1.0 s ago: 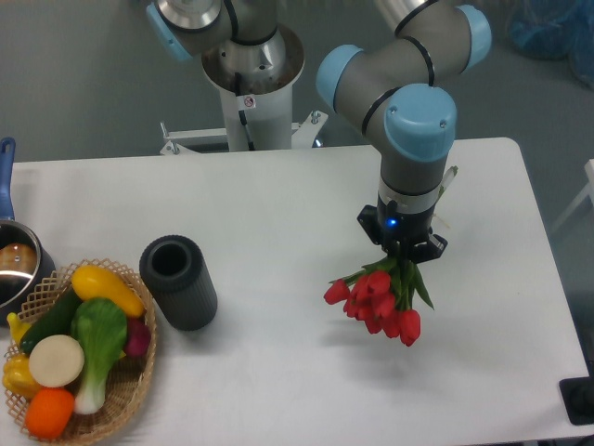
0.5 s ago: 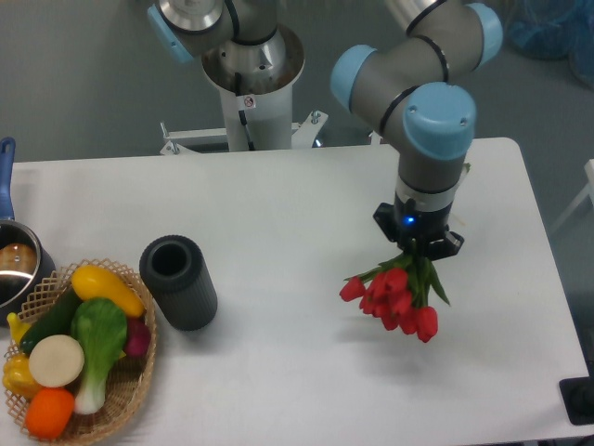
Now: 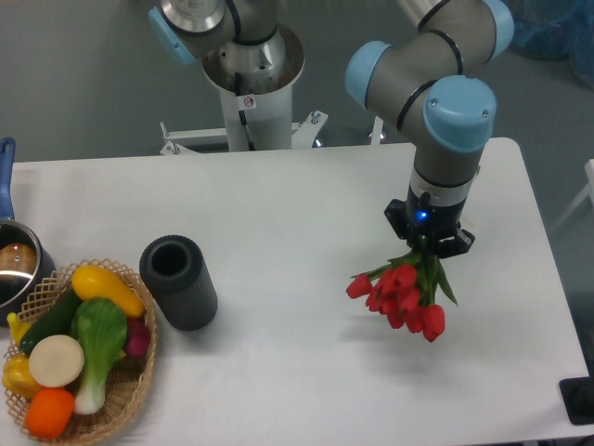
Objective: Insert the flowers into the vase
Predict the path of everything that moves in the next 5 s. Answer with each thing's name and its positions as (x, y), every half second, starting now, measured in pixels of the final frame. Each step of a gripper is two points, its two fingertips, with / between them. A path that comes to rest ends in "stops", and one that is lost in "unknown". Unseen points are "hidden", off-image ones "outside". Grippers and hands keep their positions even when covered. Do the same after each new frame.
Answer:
bouquet of red tulips: (410, 279) (345, 318) (293, 313) (241, 308) (190, 264) (157, 214) (144, 208) (139, 210) (139, 223) (132, 239) (133, 243)
gripper: (425, 255)/(425, 255) (361, 292)/(361, 292) (288, 340)/(288, 340) (271, 339)/(271, 339) (209, 252)/(209, 252) (166, 205)/(166, 205) (154, 212)/(154, 212) (148, 208)/(148, 208) (155, 225)/(155, 225) (149, 239)/(149, 238) (148, 253)/(145, 247)

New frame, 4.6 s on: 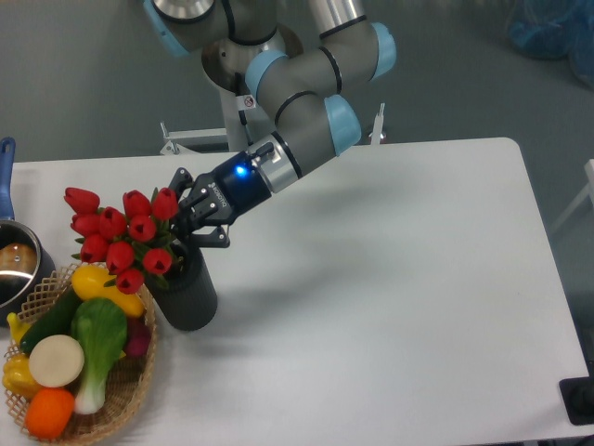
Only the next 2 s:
gripper: (150, 244)/(149, 242) (149, 255)/(144, 246) (168, 270)/(142, 221) (182, 270)/(153, 222) (220, 249)/(183, 205)

